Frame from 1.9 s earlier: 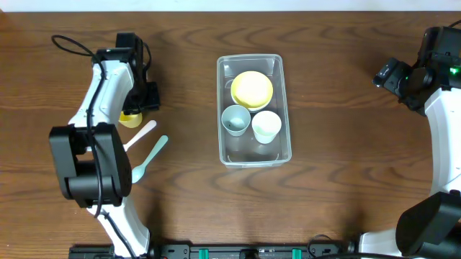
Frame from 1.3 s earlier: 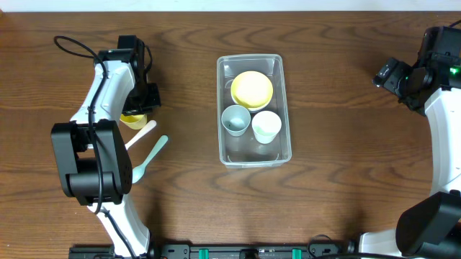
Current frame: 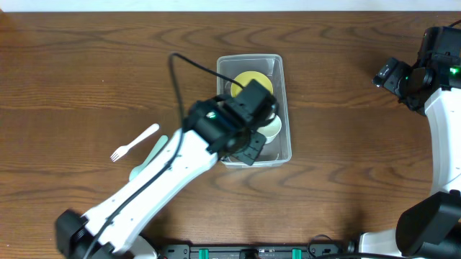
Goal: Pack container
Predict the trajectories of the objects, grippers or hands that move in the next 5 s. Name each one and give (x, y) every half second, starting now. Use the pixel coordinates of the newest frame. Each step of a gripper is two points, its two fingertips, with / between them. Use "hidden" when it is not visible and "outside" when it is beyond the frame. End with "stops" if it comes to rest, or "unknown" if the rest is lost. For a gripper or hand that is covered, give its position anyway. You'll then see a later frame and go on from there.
light blue spoon: (148, 160) (148, 160) (148, 160) (148, 160) hidden hidden (148, 160) (148, 160) (148, 160) (149, 163) (173, 174)
robot's left gripper: (248, 143)/(249, 144) (264, 148)/(265, 149) (276, 157)/(277, 157) (280, 160)/(284, 162) (282, 154)/(291, 162) (224, 114)/(245, 122) (140, 114)/(162, 110) (144, 135)/(165, 133) (152, 145)/(172, 143) (156, 141)/(174, 141) (164, 141)/(169, 141)

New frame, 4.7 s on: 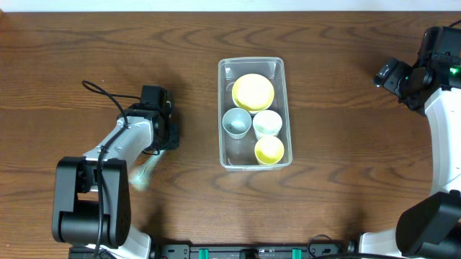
light blue spoon: (150, 165) (188, 180) (196, 183) (196, 183) (196, 183) (196, 183) (196, 184) (195, 184) (194, 178) (187, 169) (182, 166)
robot's left gripper: (162, 141)/(170, 141) (162, 143)/(170, 142) (174, 156)/(189, 158) (187, 159)/(204, 167) (191, 176)/(207, 185) (194, 182)/(210, 192) (191, 178)/(210, 190) (185, 176)/(205, 188) (182, 166)/(203, 177) (165, 165)/(189, 162) (163, 159)/(192, 149)

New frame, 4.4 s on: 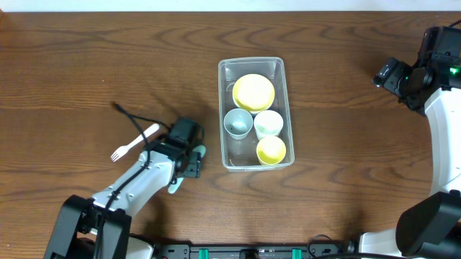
light blue spoon: (188, 169) (183, 167) (179, 165) (179, 165) (179, 165) (180, 165) (183, 164) (185, 159) (185, 149) (187, 136) (218, 127)
robot's left gripper: (168, 164)/(192, 165) (162, 161)/(192, 151) (168, 160)/(185, 156) (175, 159)/(191, 157) (175, 165)/(193, 162) (175, 183)/(193, 179) (182, 182)/(188, 180) (185, 177)/(190, 175) (186, 164)/(191, 163) (190, 154)/(194, 154) (220, 143)/(225, 144)

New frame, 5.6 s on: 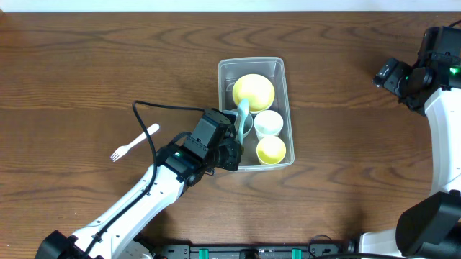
light blue spoon: (241, 131) (243, 133) (247, 140) (249, 146) stops
pale pink fork: (134, 142) (134, 142) (134, 142) (134, 142) (134, 142) hidden (134, 142) (134, 142) (134, 142) (135, 147) (148, 152)
robot's left gripper: (237, 148)/(241, 149) (237, 151)/(241, 152) (238, 155)/(243, 157) (231, 152)/(248, 159) (232, 141)/(249, 150) (178, 109)/(199, 111) (121, 137)/(151, 125) (113, 144)/(146, 135) (117, 150)/(149, 144) (135, 147)/(165, 139) (142, 165)/(172, 156)

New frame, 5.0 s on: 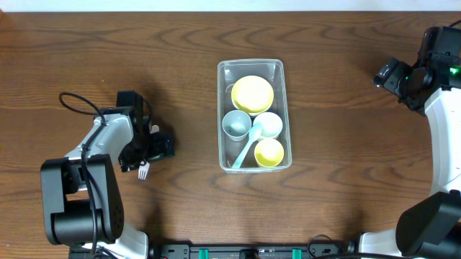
pale pink fork: (148, 153) (153, 151) (158, 150) (160, 151) (164, 157) (165, 153) (171, 136) (201, 131) (222, 131) (234, 131) (239, 140)
robot's left gripper: (142, 167)/(172, 157) (150, 174)/(166, 168) (160, 155)/(168, 152) (163, 161)/(170, 158) (167, 165)/(169, 164) (169, 163)/(170, 162) (172, 138)/(172, 137) (209, 141)/(209, 142) (223, 130)/(224, 130) (232, 133)/(232, 133) (227, 133)/(236, 134)

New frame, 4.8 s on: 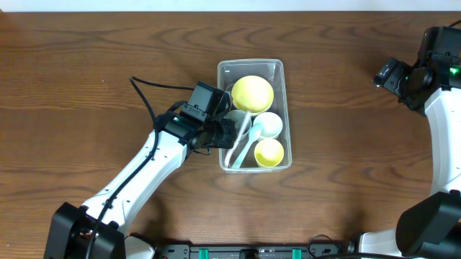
light blue spoon: (248, 146) (248, 146) (248, 145) (248, 145) (248, 145) (248, 145) (248, 145) (248, 145) hidden hidden (247, 137)
pale pink fork: (237, 139) (242, 142) (246, 145) (246, 145) (246, 145) (246, 145) (246, 145) (246, 145) (247, 144) stops
robot's left gripper: (227, 133)/(236, 134) (229, 133)/(235, 134) (238, 134)/(250, 138) (245, 141)/(251, 143) (244, 141)/(245, 142) (243, 145)/(243, 145) (244, 144)/(245, 145) (249, 145)/(249, 146) (247, 149)/(247, 149) (250, 144)/(250, 145) (234, 133)/(238, 135)

